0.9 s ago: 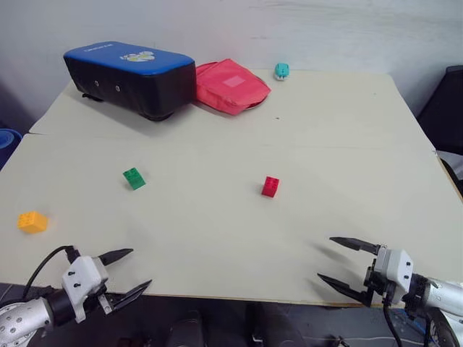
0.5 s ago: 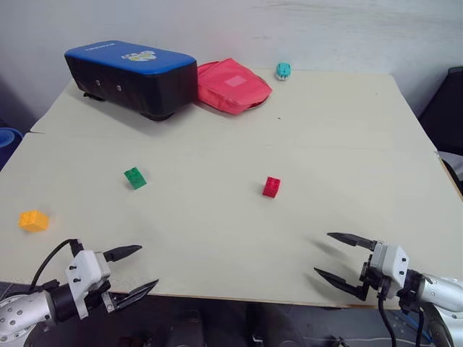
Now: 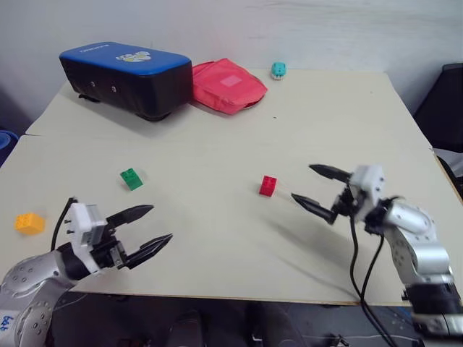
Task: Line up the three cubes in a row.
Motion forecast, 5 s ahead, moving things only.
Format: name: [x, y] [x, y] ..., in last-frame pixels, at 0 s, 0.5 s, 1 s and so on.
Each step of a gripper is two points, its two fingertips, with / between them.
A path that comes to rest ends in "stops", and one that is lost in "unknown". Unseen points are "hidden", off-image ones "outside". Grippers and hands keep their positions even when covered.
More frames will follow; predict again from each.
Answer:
red toy block: [268, 186] [266, 186] [263, 207] [260, 229] [258, 230] [260, 231] [263, 232] stops
green toy block: [131, 179] [129, 179] [129, 179] [129, 179] [127, 180] [131, 179] [134, 178] hidden [141, 176] [151, 173] [197, 215]
yellow toy block: [30, 223] [26, 226] [26, 226] [26, 226] [25, 227] [28, 225] [31, 223] [32, 221] [37, 217] stops
left gripper: [154, 206]/[173, 234] [179, 217]/[195, 248] [180, 221]/[196, 253] [181, 225]/[196, 257] [171, 222]/[187, 254] [31, 254]/[69, 252] [74, 181]/[109, 173] [105, 174]/[139, 161] [127, 176]/[148, 168] [143, 168]/[159, 170] [198, 206]/[201, 222]
right gripper: [308, 166]/[291, 194] [268, 170]/[260, 194] [260, 195]/[256, 216] [252, 220]/[251, 238] [247, 210]/[247, 238] [300, 191]/[292, 228] [302, 187]/[289, 222] [289, 182]/[277, 218] [287, 183]/[276, 220] [294, 199]/[288, 239] [302, 220]/[301, 265]

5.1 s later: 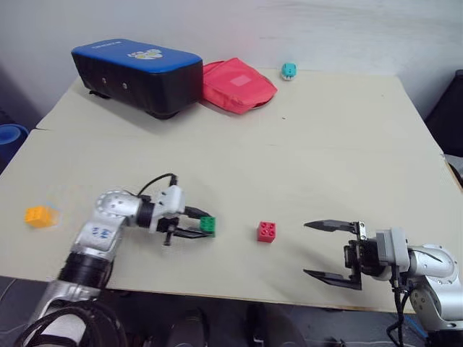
green toy block: [208, 226] [224, 228] [216, 230] [220, 230] stops
yellow toy block: [39, 216] [43, 214] [28, 223] [33, 221] [36, 218] [45, 219] [98, 218] [150, 218] [177, 217] [177, 219] [177, 222]
left gripper: [211, 216]/[211, 234] [229, 219]/[227, 236] [195, 207]/[196, 237] [33, 236]/[70, 238] [1, 229]/[19, 230] [17, 206]/[42, 208] [83, 207]/[97, 216] [149, 208]/[153, 224] [182, 208]/[182, 228] [184, 211]/[182, 233] [186, 213]/[182, 238]
right gripper: [303, 225]/[303, 270] [304, 223]/[300, 266] [298, 220]/[294, 265] [288, 201]/[283, 245] [282, 203]/[279, 247] [285, 207]/[281, 250] [298, 214]/[294, 257] [310, 221]/[306, 265] [319, 224]/[313, 269] [319, 224]/[311, 267] [318, 223]/[310, 266]

